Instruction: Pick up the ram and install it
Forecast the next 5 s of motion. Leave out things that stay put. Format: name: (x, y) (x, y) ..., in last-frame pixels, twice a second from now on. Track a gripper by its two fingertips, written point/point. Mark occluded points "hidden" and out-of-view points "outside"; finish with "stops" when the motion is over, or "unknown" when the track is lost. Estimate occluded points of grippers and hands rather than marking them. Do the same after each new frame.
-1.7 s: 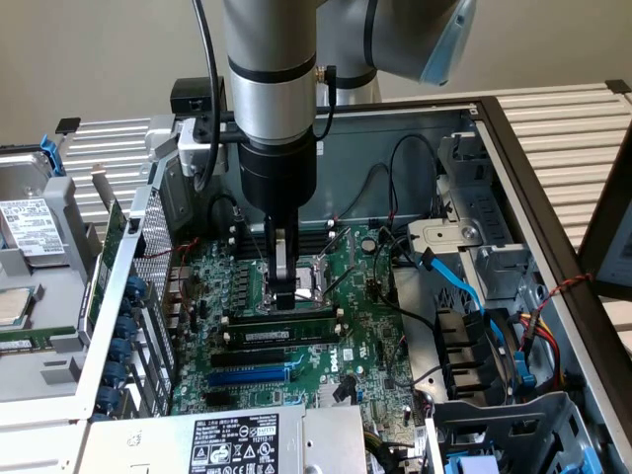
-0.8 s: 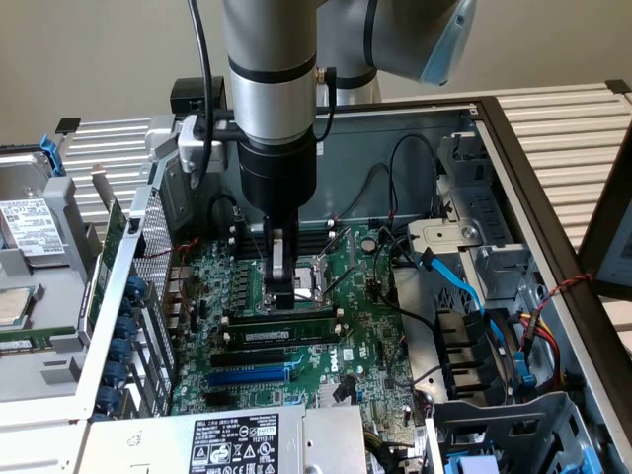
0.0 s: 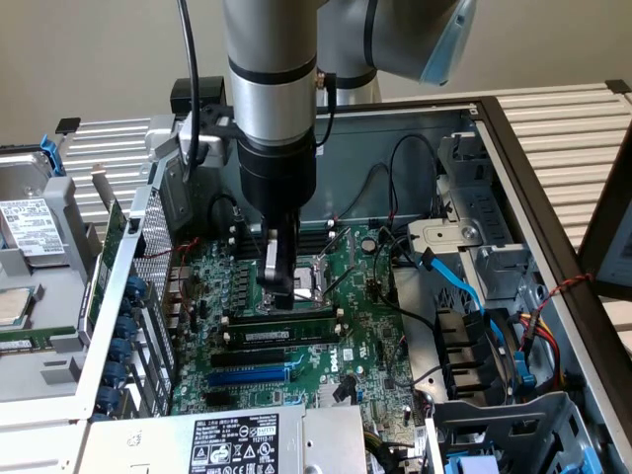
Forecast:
black robot gripper: (283, 308)/(285, 303) (281, 310)/(283, 305) (279, 311)/(282, 307) (280, 314)/(283, 310) (281, 316)/(285, 312) (283, 317)/(287, 313) (286, 317)/(290, 313) stops

